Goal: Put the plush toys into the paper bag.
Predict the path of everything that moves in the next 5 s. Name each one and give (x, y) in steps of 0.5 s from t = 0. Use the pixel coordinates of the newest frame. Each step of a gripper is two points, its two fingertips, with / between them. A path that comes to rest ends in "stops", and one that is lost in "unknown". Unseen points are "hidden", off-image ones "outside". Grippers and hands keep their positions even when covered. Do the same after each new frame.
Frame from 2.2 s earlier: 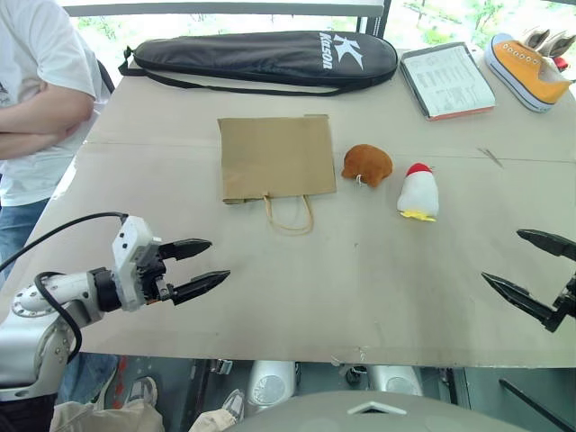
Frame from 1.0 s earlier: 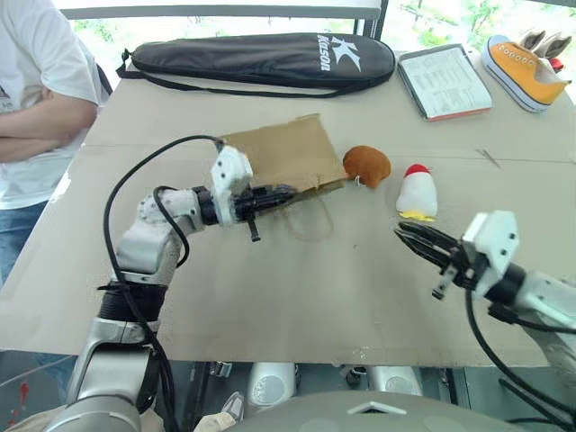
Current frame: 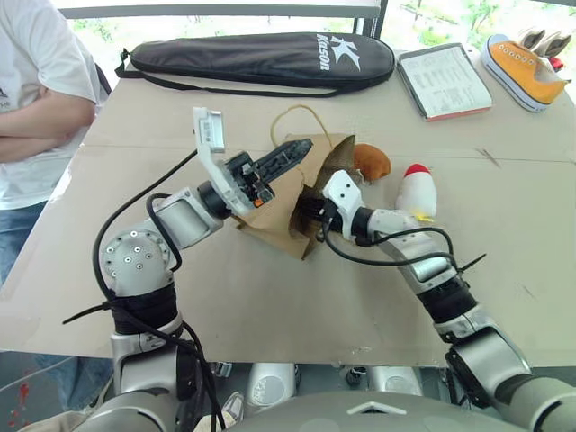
brown paper bag: (293, 195) (274, 190) (267, 190) (268, 191) (267, 190) (263, 190) (257, 188) (254, 188) (253, 190) (247, 192) (236, 195)
brown plush toy: (367, 165) (360, 164) (361, 164) (362, 164) (361, 163) (347, 164) (323, 168) (286, 188) (277, 203) hidden hidden
white chicken plush toy: (417, 193) (412, 192) (413, 192) (414, 192) (414, 192) (414, 192) (414, 192) (416, 192) (419, 193) (381, 197) (317, 201)
left gripper: (312, 143)/(310, 139) (291, 124)/(288, 120) (269, 130)/(266, 126) (267, 137)/(264, 133) (262, 138)/(260, 134) (254, 136)/(251, 133) (246, 129)/(243, 126) (245, 130)/(241, 125) (246, 130)/(242, 126) (252, 129)/(248, 126) (260, 129)/(257, 125)
right gripper: (292, 207)/(293, 202) (270, 212)/(272, 205) (287, 205)/(290, 199) (327, 171)/(348, 148) (355, 157)/(373, 137) (349, 162)/(356, 150) (327, 166)/(332, 152) (309, 172)/(315, 147) (374, 188)/(386, 165) (373, 197)/(384, 182) (305, 199)/(310, 187)

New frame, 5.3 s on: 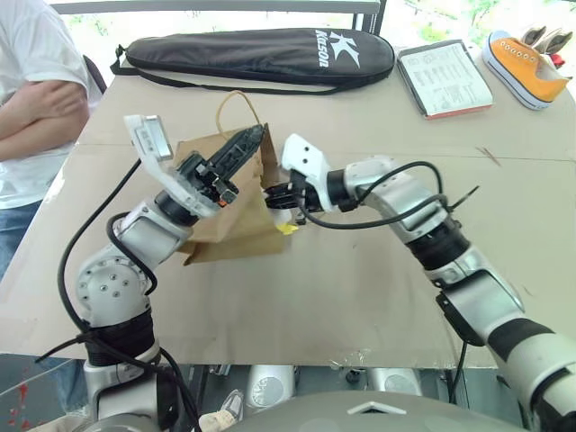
brown paper bag: (229, 196) (245, 200) (306, 188) (304, 194) (304, 193) (303, 191) (312, 153) (327, 157) (338, 166) stops
brown plush toy: hidden hidden hidden (315, 198) (315, 196) (313, 194) (338, 166) (356, 174) (363, 183) stops
white chicken plush toy: (278, 203) hidden (332, 186) (319, 204) (317, 204) (312, 202) (310, 170) (322, 174) (331, 182) stops
left gripper: (265, 129)/(262, 125) (287, 129)/(283, 124) (323, 104)/(319, 99) (284, 172)/(280, 168) (276, 162)/(273, 158) (270, 146)/(267, 143) (260, 83)/(256, 79) (282, 110)/(275, 105) (283, 143)/(270, 128) (290, 187)/(276, 163) (300, 226)/(284, 193)
right gripper: (265, 201)/(265, 191) (268, 200)/(268, 192) (340, 193)/(342, 178) (328, 228)/(334, 184) (400, 196)/(432, 173) (393, 169)/(401, 162) (402, 100)/(406, 93) (376, 128)/(397, 107) (379, 165)/(397, 145) (377, 202)/(386, 189) (357, 218)/(361, 212)

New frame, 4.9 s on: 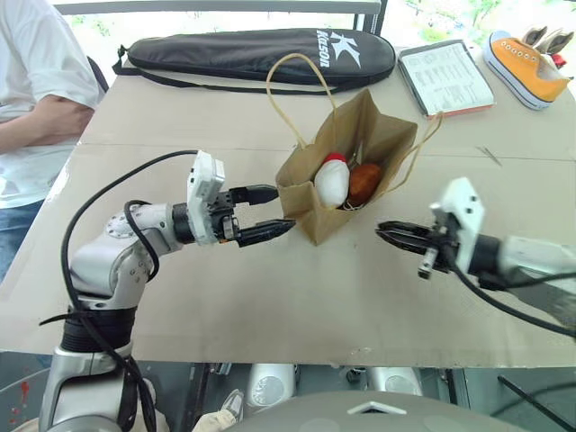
brown paper bag: (341, 166) (339, 158) (342, 153) (345, 147) (339, 173) (338, 204) (339, 225) (331, 232) (326, 232) (326, 219) (326, 205)
brown plush toy: (364, 184) (358, 176) (360, 172) hidden hidden hidden hidden hidden hidden hidden (340, 214)
white chicken plush toy: (332, 182) (327, 173) (329, 167) hidden hidden (337, 212) (333, 219) (327, 223) hidden hidden (326, 201)
left gripper: (296, 222)/(281, 192) (310, 214)/(291, 184) (328, 195)/(303, 177) (325, 180)/(313, 175) (301, 191)/(297, 189) (296, 211)/(293, 208) (296, 233)/(293, 228) (291, 238)/(289, 231) (290, 233)/(286, 224) (284, 230)/(275, 199) (279, 227)/(265, 174)
right gripper: (375, 231)/(378, 225) (321, 209)/(324, 203) (314, 208)/(316, 202) (328, 215)/(331, 209) (393, 250)/(413, 217) (394, 254)/(419, 210) (374, 236)/(394, 200) (364, 227)/(377, 208) (369, 222)/(377, 211) (390, 233)/(407, 206) (411, 244)/(438, 202)

